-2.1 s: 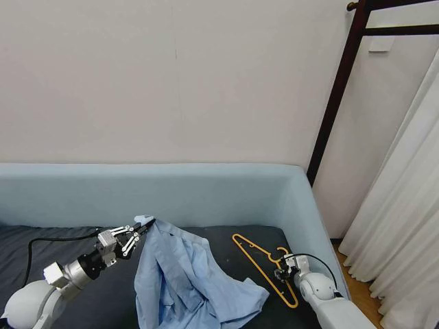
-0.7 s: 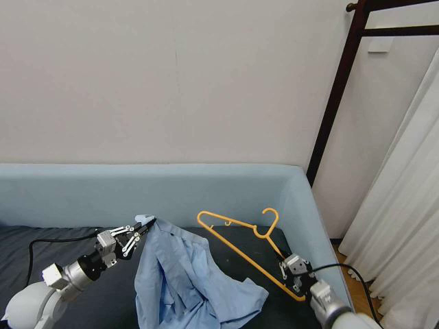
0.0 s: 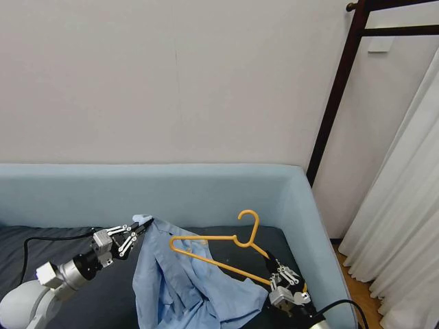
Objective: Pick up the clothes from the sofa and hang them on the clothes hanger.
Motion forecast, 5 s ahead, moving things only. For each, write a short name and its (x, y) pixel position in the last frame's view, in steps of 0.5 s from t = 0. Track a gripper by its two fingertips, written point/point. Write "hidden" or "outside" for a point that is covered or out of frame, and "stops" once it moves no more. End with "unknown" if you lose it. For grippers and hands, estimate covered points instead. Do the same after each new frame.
light blue shirt: (191, 287) (189, 291) (190, 291) (192, 290) (194, 288) (188, 287) (181, 285) (182, 286) (185, 288) (187, 290) (179, 290)
orange plastic hanger: (239, 250) (221, 253) (215, 252) (217, 248) (220, 245) (214, 243) (205, 242) (208, 242) (213, 243) (219, 244) (205, 247)
robot's left gripper: (151, 220)/(151, 220) (162, 227)/(162, 227) (193, 249)/(193, 249) (205, 268)/(205, 268) (184, 244)/(185, 244) (177, 243)/(177, 243) (197, 254)/(197, 254) (205, 265)/(205, 266) (183, 242)/(183, 242) (169, 232)/(169, 232) (192, 248)/(192, 248)
robot's right gripper: (267, 255)/(266, 256) (249, 257)/(248, 258) (232, 254)/(231, 255) (233, 236)/(232, 237) (244, 244)/(243, 245) (253, 234)/(252, 235) (233, 239)/(232, 240) (233, 224)/(231, 225) (250, 231)/(249, 232) (245, 242)/(244, 243) (226, 247)/(225, 248)

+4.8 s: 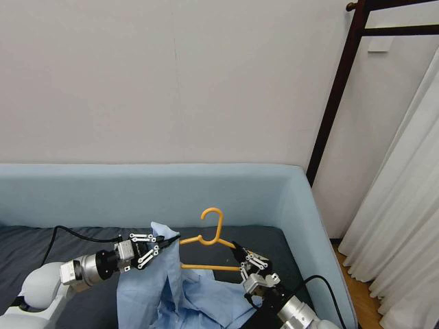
light blue shirt: (180, 291) (177, 288) (183, 280) (183, 274) (180, 273) (170, 278) (161, 282) (161, 283) (160, 281) (159, 282) (158, 285)
orange plastic hanger: (208, 248) (200, 245) (207, 231) (211, 223) (206, 222) (193, 225) (184, 230) (183, 230) (180, 227) (174, 228) (166, 231)
robot's left gripper: (177, 236)/(177, 236) (208, 268)/(208, 269) (206, 277)/(206, 277) (186, 262)/(189, 274) (153, 213)/(162, 247) (138, 213)/(141, 247) (143, 235)/(143, 256) (147, 244)/(147, 246) (147, 244)/(147, 246) (142, 234)/(142, 235) (129, 238)/(129, 239)
robot's right gripper: (234, 245)/(233, 247) (225, 241)/(224, 242) (238, 225)/(237, 226) (243, 221)/(242, 222) (240, 221)/(238, 222) (218, 222)/(217, 223) (215, 224)/(214, 225) (213, 224)/(212, 225) (214, 219)/(208, 224) (204, 243)/(185, 267) (231, 262)/(214, 275)

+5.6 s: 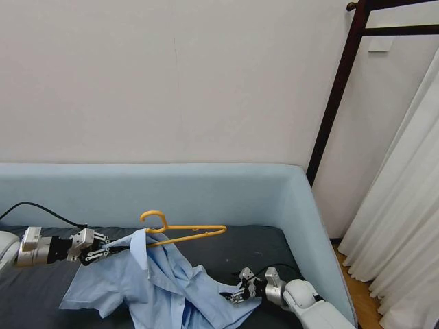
light blue shirt: (156, 288) (157, 286) (159, 284) (166, 274) (175, 259) (183, 249) (187, 243) (183, 247) (177, 250) (178, 253) (173, 252)
orange plastic hanger: (157, 235) (158, 232) (159, 228) (160, 222) (158, 220) (156, 223) (153, 220) (151, 214) (147, 208) (150, 215) (160, 204)
robot's left gripper: (127, 245)/(127, 247) (130, 241)/(130, 242) (131, 240)/(131, 241) (132, 232)/(132, 233) (129, 236)/(129, 238) (122, 238)/(122, 239) (127, 231)/(127, 232) (127, 227)/(127, 228) (122, 224)/(122, 225) (122, 229)/(122, 229) (134, 218)/(134, 218)
robot's right gripper: (233, 275)/(223, 292) (232, 285)/(227, 294) (228, 292)/(228, 292) (230, 236)/(230, 236) (249, 194)/(249, 194) (260, 166)/(260, 166) (255, 174)/(255, 174) (254, 181)/(254, 181) (248, 194)/(248, 194) (246, 193)/(246, 193) (221, 245)/(220, 246)

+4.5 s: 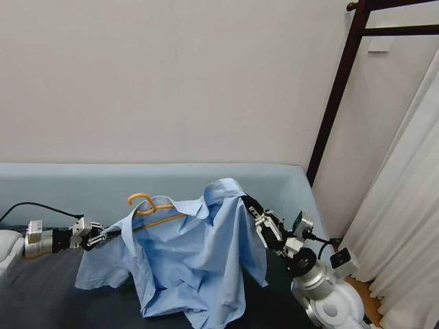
light blue shirt: (178, 253) (173, 252) (178, 221) (189, 224) (193, 239) (191, 242) (184, 244) (181, 245) (174, 223) (178, 213) (210, 231)
orange plastic hanger: (150, 215) (160, 204) (157, 174) (172, 186) (185, 206) (185, 209) (179, 211) (176, 214) (166, 185) (171, 161) (214, 188)
robot's left gripper: (122, 229)/(122, 229) (134, 218)/(134, 218) (132, 189)/(132, 189) (142, 205)/(143, 205) (162, 229)/(162, 230) (160, 228)/(160, 229) (153, 227)/(154, 227) (148, 228)/(148, 228) (137, 197)/(137, 198) (141, 171)/(141, 172) (186, 194)/(186, 195)
robot's right gripper: (246, 193)/(246, 193) (221, 245)/(220, 246) (232, 249)/(222, 264) (242, 202)/(215, 222) (232, 219)/(209, 232) (227, 222)/(217, 228) (195, 233)/(195, 234) (193, 241)/(191, 243) (212, 233)/(199, 255) (260, 178)/(236, 200) (280, 195)/(264, 216)

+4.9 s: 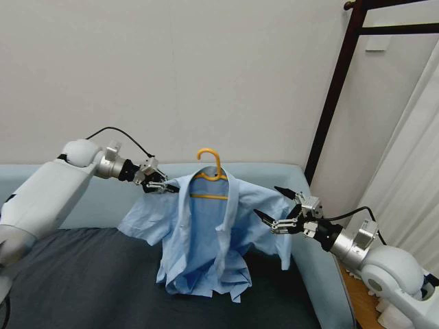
light blue shirt: (207, 228) (221, 240) (222, 241) (222, 243) (228, 232) (246, 211) (271, 198) (274, 198) (272, 200) (270, 194) (270, 189)
orange plastic hanger: (211, 184) (223, 201) (223, 202) (223, 203) (228, 188) (243, 154) (263, 131) (264, 131) (261, 134) (261, 126) (263, 120)
robot's left gripper: (184, 192)/(184, 192) (193, 202)/(193, 202) (196, 207)/(196, 207) (197, 208)/(197, 208) (191, 179)/(189, 185) (176, 128)/(179, 147) (203, 136)/(213, 156) (248, 183)/(257, 203) (262, 188)/(265, 196) (255, 181)/(255, 181) (255, 163)/(255, 164)
robot's right gripper: (277, 191)/(259, 210) (285, 201)/(274, 224) (277, 217)/(271, 234) (272, 228)/(271, 230) (274, 209)/(273, 210) (295, 164)/(294, 166) (314, 139)/(313, 140) (307, 156)/(305, 157) (306, 153)/(305, 154) (310, 152)/(308, 153) (307, 136)/(306, 137)

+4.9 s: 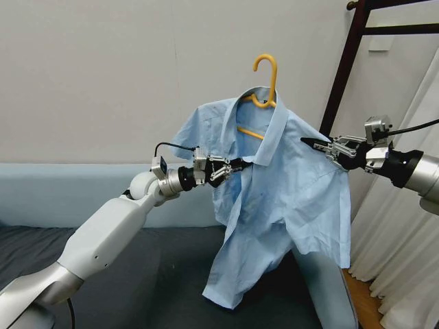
light blue shirt: (269, 188) (276, 192) (283, 195) (290, 199) (326, 195) (351, 190) (335, 178) (337, 160) (338, 151) stops
orange plastic hanger: (261, 120) (269, 119) (276, 119) (283, 118) (328, 110) (371, 104) (362, 93) (371, 76) (373, 70) (373, 76) (368, 79)
robot's left gripper: (252, 163)/(252, 163) (260, 163)/(260, 163) (245, 160)/(245, 160) (220, 182)/(225, 192) (188, 199)/(201, 224) (182, 200)/(196, 226) (180, 197)/(195, 221) (176, 196)/(191, 219) (172, 195)/(187, 217) (172, 194)/(187, 216) (162, 192)/(183, 206)
robot's right gripper: (307, 137)/(306, 139) (307, 139)/(306, 140) (310, 145)/(309, 146) (327, 137)/(325, 138) (370, 128)/(367, 128) (407, 125)/(404, 126) (379, 110)/(376, 111) (383, 86)/(381, 87) (378, 77)/(375, 78) (378, 87)/(376, 87) (365, 95)/(350, 95)

